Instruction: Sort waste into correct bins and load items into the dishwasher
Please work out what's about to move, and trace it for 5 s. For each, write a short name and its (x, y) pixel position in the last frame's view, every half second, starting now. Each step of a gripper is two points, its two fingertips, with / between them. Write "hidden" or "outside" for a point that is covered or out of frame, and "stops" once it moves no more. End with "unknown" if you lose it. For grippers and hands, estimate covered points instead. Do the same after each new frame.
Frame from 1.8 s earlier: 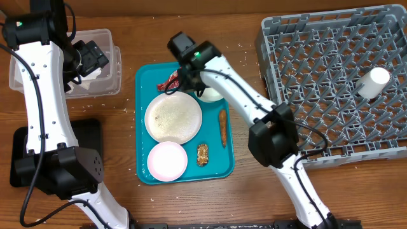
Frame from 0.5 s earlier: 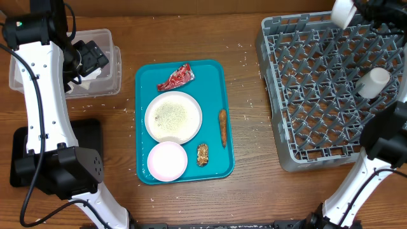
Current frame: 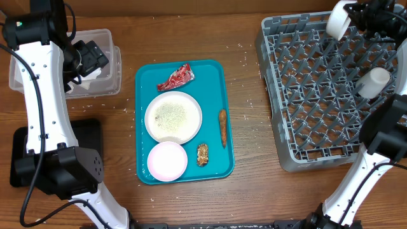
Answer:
white bowl: (340, 20) (341, 24) (345, 32) (350, 41) (356, 50) hidden (357, 52) stops
robot's left gripper: (72, 88)/(102, 67) (72, 88)/(102, 67) (72, 88)/(102, 67) (72, 88)/(102, 67) (72, 88)/(102, 67) (72, 88)/(102, 67) (88, 81)/(114, 58) (138, 68)/(170, 59) (156, 54)/(186, 57) (165, 73)/(190, 78) (170, 77)/(186, 80)
robot's right gripper: (345, 8)/(345, 8) (344, 14)/(344, 14) (363, 19)/(363, 21) (393, 33)/(394, 46) outside (273, 18)/(297, 32) (290, 27)/(320, 42) (312, 35)/(341, 52) stops

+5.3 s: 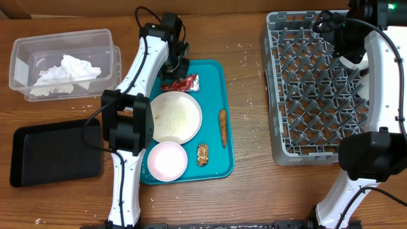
red and silver wrapper: (181, 83) (181, 83) (181, 83) (181, 85) (179, 86) (178, 81) hidden hidden hidden (89, 131) (87, 135)
robot's left gripper: (177, 78)/(178, 78) (171, 43)/(183, 45) (175, 72)/(193, 76) (176, 75)/(194, 83) (177, 78)/(194, 87) (185, 84)/(186, 84) (166, 39)/(166, 39) (84, 43)/(85, 43) (58, 68)/(83, 47) (71, 75)/(96, 54) (35, 55)/(70, 32)

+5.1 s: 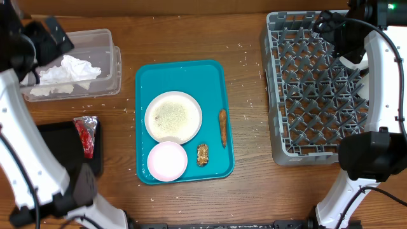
red and silver wrapper: (86, 135) (86, 135) (86, 135) (86, 135) (86, 135) (86, 135) (71, 125) hidden (81, 64) (89, 66) (89, 66)
robot's left gripper: (32, 64)/(68, 40) (57, 132)/(92, 111) (75, 140)/(98, 124) (74, 138)/(95, 124) (78, 135)/(91, 127) (82, 126)/(82, 126) (68, 113)/(68, 113) (30, 42)/(31, 42) (44, 57)/(62, 38) outside/(22, 33) outside/(11, 67)

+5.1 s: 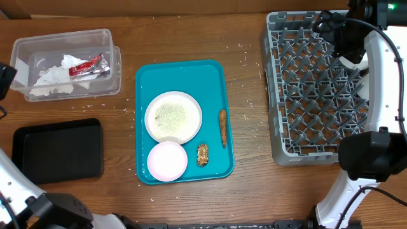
robot's left gripper: outside/(9, 69) (11, 110)/(22, 76) (12, 111)/(23, 77) (13, 112)/(24, 78) (17, 113)/(28, 79) (18, 113)/(28, 79) (30, 118)/(40, 84) (31, 117)/(40, 83) (28, 121)/(39, 87) (26, 123)/(38, 88) (25, 123)/(37, 89)
robot's right gripper: (312, 35)/(341, 52) (286, 21)/(307, 42) (216, 69)/(248, 74) (206, 116)/(237, 117) (202, 128)/(233, 129) (188, 131)/(217, 129) (175, 124)/(203, 123) (169, 146)/(196, 140) (170, 162)/(197, 147) (168, 159)/(190, 148) (175, 162)/(191, 154)

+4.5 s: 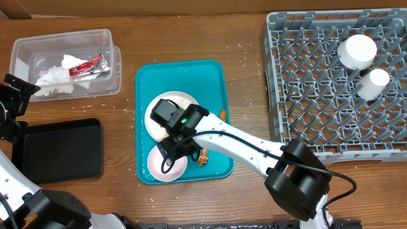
pink bowl: (167, 161) (167, 161) (167, 161) (167, 161) (167, 161) (167, 161) (167, 161) (168, 159) (172, 144) (241, 64) (300, 17)
robot's left gripper: (26, 123)/(38, 88) (25, 123)/(37, 89) (25, 123)/(37, 89) (24, 123)/(37, 89) (25, 124)/(37, 90) (24, 126)/(37, 92) (23, 128)/(37, 93) (23, 128)/(37, 93) (22, 129)/(36, 94) (20, 130)/(35, 95) (19, 128)/(33, 94)
robot's right gripper: (168, 159)/(190, 148) (175, 162)/(191, 154) (172, 155)/(190, 146) (145, 171)/(162, 157) (151, 182)/(166, 168) (156, 186)/(165, 176) (160, 184)/(165, 178) (162, 180)/(163, 178) (153, 160)/(153, 160) (231, 50)/(231, 50) outside

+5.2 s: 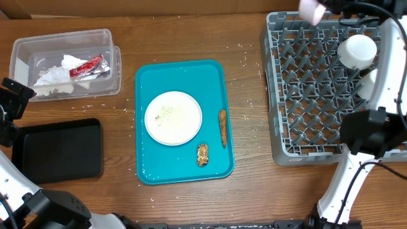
pink bowl: (312, 8) (293, 27) (298, 29) (304, 36) (311, 47) (310, 53) stops
robot's left gripper: (19, 129)/(33, 94) (19, 129)/(33, 94) (19, 129)/(33, 94) (19, 129)/(33, 94) (19, 129)/(33, 94) (19, 129)/(34, 95) (71, 107)/(87, 85) (146, 92)/(174, 89) (184, 93)/(200, 93) (189, 106)/(202, 105) (189, 111)/(202, 108)
robot's right gripper: outside (290, 19)/(290, 19) (290, 23)/(290, 23) (312, 29)/(313, 32) (339, 41)/(344, 46) (344, 42)/(352, 48) (284, 27)/(312, 43) stops

